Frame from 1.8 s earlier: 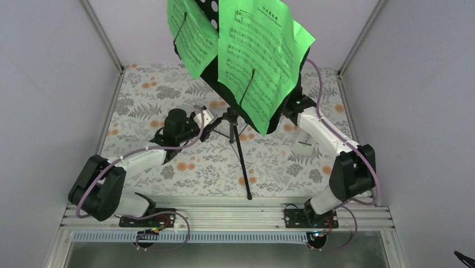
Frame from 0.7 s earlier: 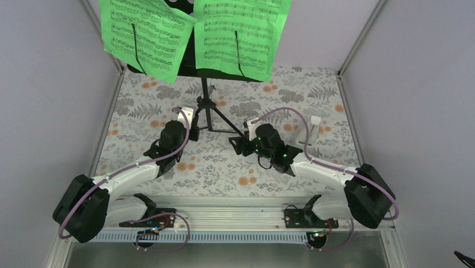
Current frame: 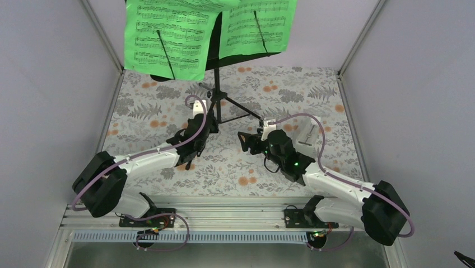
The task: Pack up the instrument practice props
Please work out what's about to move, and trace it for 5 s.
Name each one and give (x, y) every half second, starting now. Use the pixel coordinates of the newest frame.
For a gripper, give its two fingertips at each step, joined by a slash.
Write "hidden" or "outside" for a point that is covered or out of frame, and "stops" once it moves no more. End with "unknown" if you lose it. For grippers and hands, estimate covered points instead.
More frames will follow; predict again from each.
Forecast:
green music sheet: (172, 36) (175, 36) (175, 36) (175, 36) (175, 36) (175, 36) (172, 36) (177, 37) (185, 43) (187, 57) (179, 68)
robot's left gripper: (207, 111)/(212, 111) (187, 116)/(211, 114) (161, 95)/(184, 100) (160, 87)/(179, 100) (159, 82)/(175, 93) (165, 64)/(176, 69) (173, 56)/(177, 58) (174, 57)/(175, 58) (174, 57)/(175, 57) (174, 56)/(175, 56) (178, 57)/(179, 58)
robot's right gripper: (239, 133)/(257, 130) (243, 129)/(263, 124) (225, 92)/(243, 81) (197, 69)/(212, 60) (194, 57)/(210, 52) (190, 57)/(200, 53) (191, 53)/(196, 50) (193, 53)/(194, 53) (214, 55)/(214, 55) (226, 76)/(227, 75) (210, 78)/(213, 75)

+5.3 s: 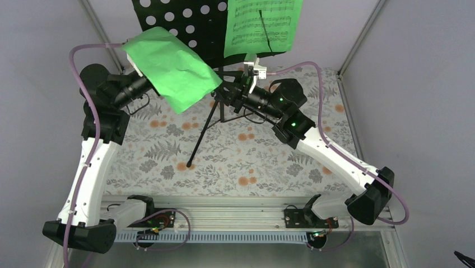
green music sheet: (171, 69) (162, 69) (156, 65) (163, 66) (216, 106) (234, 125) (226, 141) (226, 164) (236, 165) (242, 163) (243, 163)
robot's left gripper: (179, 57)/(179, 58) (180, 57)/(180, 57) (180, 57)/(181, 58) (180, 57)/(182, 59) (174, 54)/(190, 69) (171, 55)/(189, 71) (159, 61)/(182, 75) (153, 65)/(178, 77) (155, 77)/(180, 86) (150, 77)/(176, 86) (152, 72)/(176, 84)
robot's right gripper: (209, 80)/(213, 73) (203, 89)/(209, 73) (185, 85)/(200, 61) (196, 70)/(197, 69) (230, 90)/(230, 89) (233, 127)/(233, 127) (239, 156)/(239, 156) (249, 162)/(249, 162) (261, 157)/(262, 157) (270, 148)/(271, 148) (276, 124)/(280, 125)

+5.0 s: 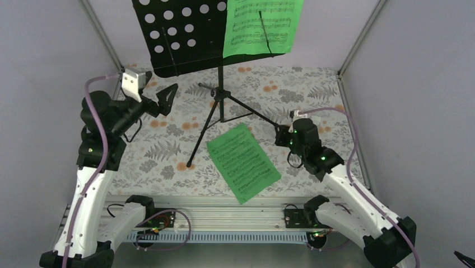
green music sheet: (262, 26) (262, 26) (262, 26) (262, 26) (262, 26) (263, 26) (259, 27) (241, 29) (223, 31) (235, 68) (258, 120)
robot's left gripper: (151, 73)/(176, 85) (165, 47)/(181, 65) (214, 27)/(229, 41) (219, 27)/(235, 38) (229, 30)/(240, 37) (236, 31)/(236, 32) (230, 32)/(230, 32) (228, 33)/(228, 33) (203, 46)/(203, 46) (205, 106)/(205, 106) (222, 137)/(222, 138)
robot's right gripper: (276, 127)/(279, 127) (271, 85)/(279, 85) (268, 44)/(280, 43) (260, 36)/(269, 35) (259, 35)/(263, 34) (260, 34)/(261, 34) (258, 38)/(259, 38) (260, 39)/(260, 38) (260, 38)/(261, 38) (256, 42)/(267, 37) (268, 59)/(289, 49)

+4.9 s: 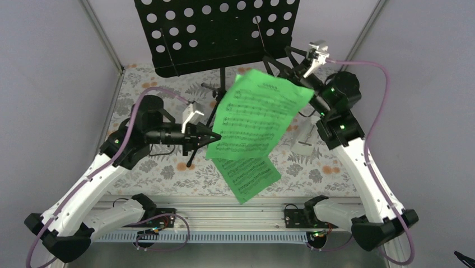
green music sheet: (256, 115) (270, 146) (261, 156) (260, 167) stops
robot's left gripper: (220, 136)/(220, 137) (238, 149)/(239, 149) (236, 157)/(237, 158) (219, 135)/(232, 145) (194, 109)/(202, 118) (205, 89)/(208, 97) (211, 88)/(213, 95) (201, 91)/(204, 98) (199, 90)/(202, 98) (203, 93)/(205, 101) (209, 94)/(211, 101)
robot's right gripper: (266, 57)/(287, 48) (278, 68)/(303, 61) (279, 82)/(303, 79) (277, 87)/(300, 85) (270, 94)/(292, 90) (259, 97)/(276, 90) (243, 98)/(255, 91) (222, 90)/(232, 83) (216, 68)/(219, 66) (210, 75)/(213, 72) (208, 78)/(210, 75)

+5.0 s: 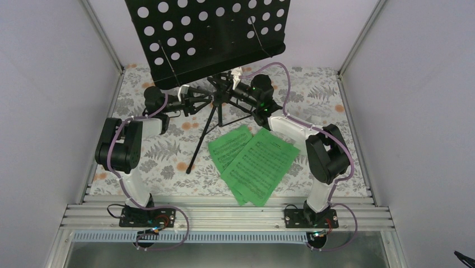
robot's left gripper: (209, 94)/(210, 101) (212, 95)/(213, 100) (213, 95)/(213, 97) (206, 89)/(210, 93) (209, 97)/(212, 107) (211, 97)/(213, 103) (213, 98)/(213, 99) (214, 97)/(214, 98) (214, 96)/(215, 97) (202, 84)/(209, 91) (212, 97)/(215, 106)

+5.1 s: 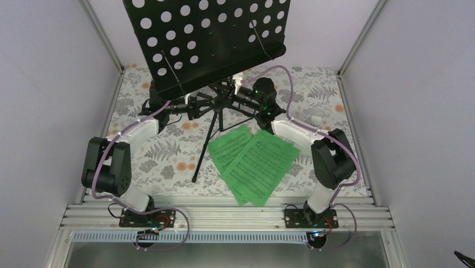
black tripod music stand: (207, 81) (207, 81) (207, 81) (207, 81) (211, 80) (218, 76) (212, 78) (209, 79) (208, 80) (210, 73) (213, 66)
robot's left gripper: (213, 98)/(215, 106) (213, 98)/(214, 100) (199, 90)/(207, 95) (208, 129)/(215, 134) (215, 126)/(217, 127) (215, 117)/(217, 118) (214, 122)/(216, 124) (214, 122)/(215, 124) (214, 122)/(215, 124) (214, 122)/(216, 124) (212, 103)/(214, 105)
robot's right gripper: (209, 83)/(211, 80) (209, 83)/(211, 80) (209, 83)/(211, 80) (209, 83)/(211, 80) (211, 82)/(213, 79) (212, 84)/(214, 81) (214, 91)/(223, 78) (222, 95)/(230, 81) (219, 86)/(223, 75) (215, 81)/(216, 79) (213, 69)/(214, 67)

